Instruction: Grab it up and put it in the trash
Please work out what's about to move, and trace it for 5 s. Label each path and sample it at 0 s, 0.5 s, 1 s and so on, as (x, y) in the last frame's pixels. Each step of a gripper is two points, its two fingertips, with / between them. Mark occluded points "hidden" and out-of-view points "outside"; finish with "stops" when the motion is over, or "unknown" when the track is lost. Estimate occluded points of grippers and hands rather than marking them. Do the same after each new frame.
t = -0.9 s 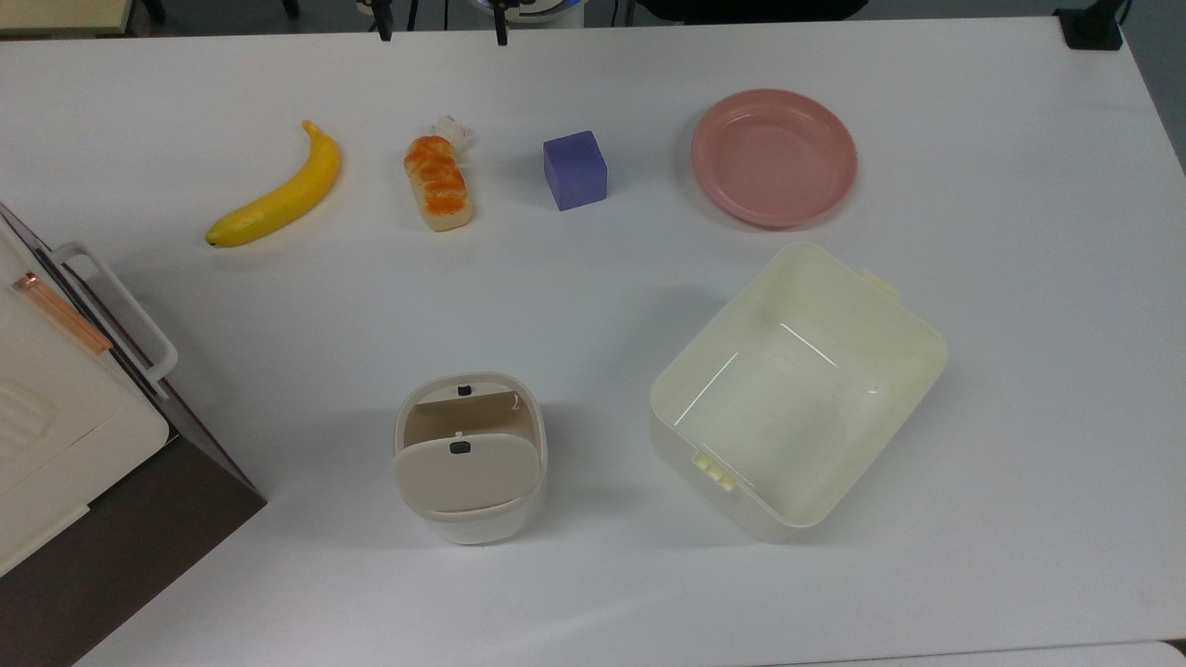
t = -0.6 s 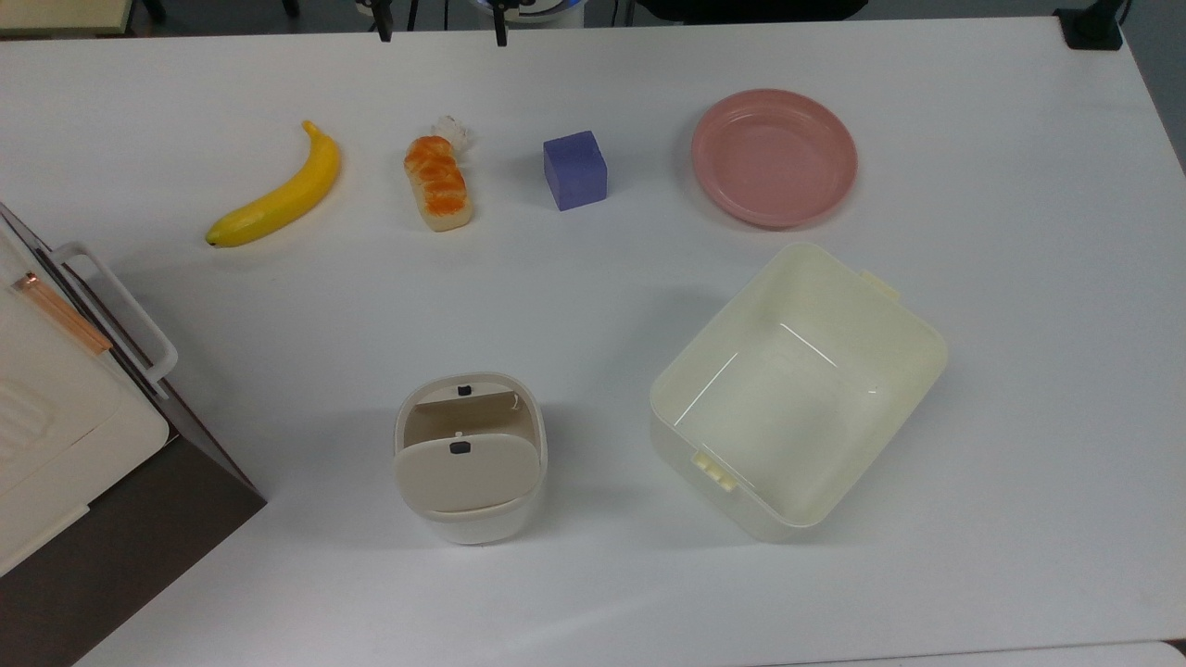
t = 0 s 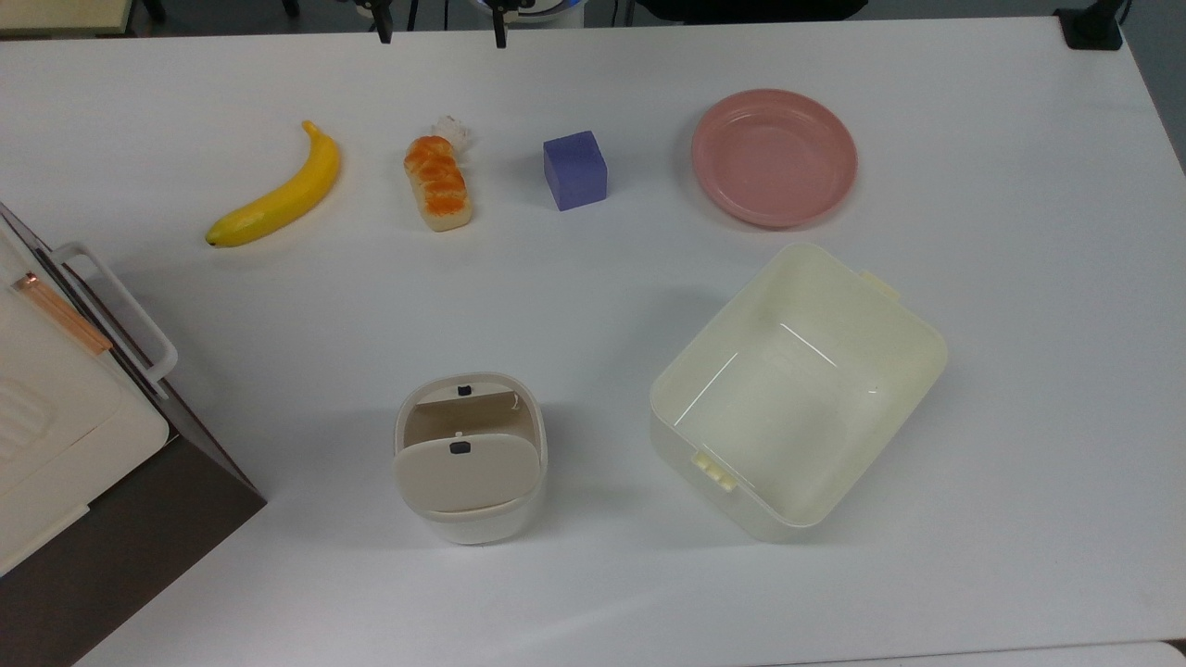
gripper: (392, 37)/(497, 41) (394, 40)/(498, 44) (397, 51)/(499, 47) (416, 37)/(511, 25) (447, 58)/(531, 55) (453, 75)/(532, 72) (435, 86)/(512, 84) (412, 112)/(486, 114) (411, 125)/(483, 126) (416, 126)/(484, 123) (421, 128)/(479, 125)

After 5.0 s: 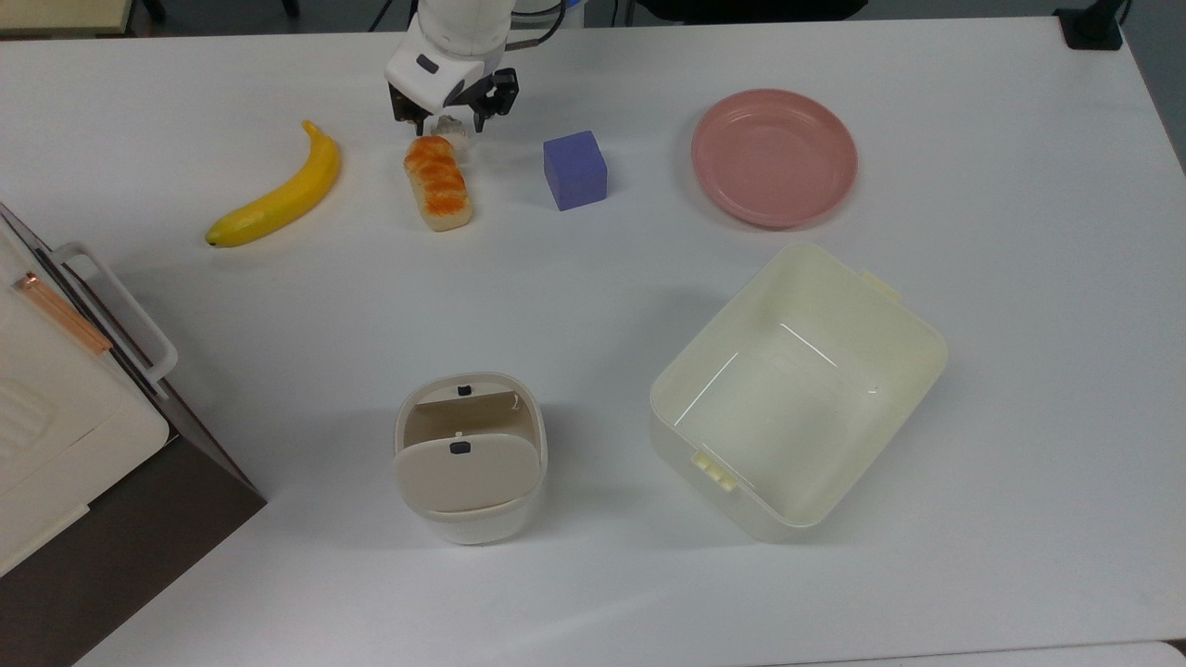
crumpled white paper: (452, 133) (454, 134) (476, 134) (475, 184) (475, 290) (467, 368) hidden (454, 445) stops
gripper: (422, 128)/(478, 125) (445, 132)/(451, 131) (474, 118)/(481, 117) (483, 149)/(492, 148) (463, 286)/(472, 289) (480, 372)/(488, 377) (450, 372)/(468, 384) (422, 338)/(500, 392) (405, 268)/(498, 311) (392, 160)/(494, 187) (388, 95)/(493, 111)

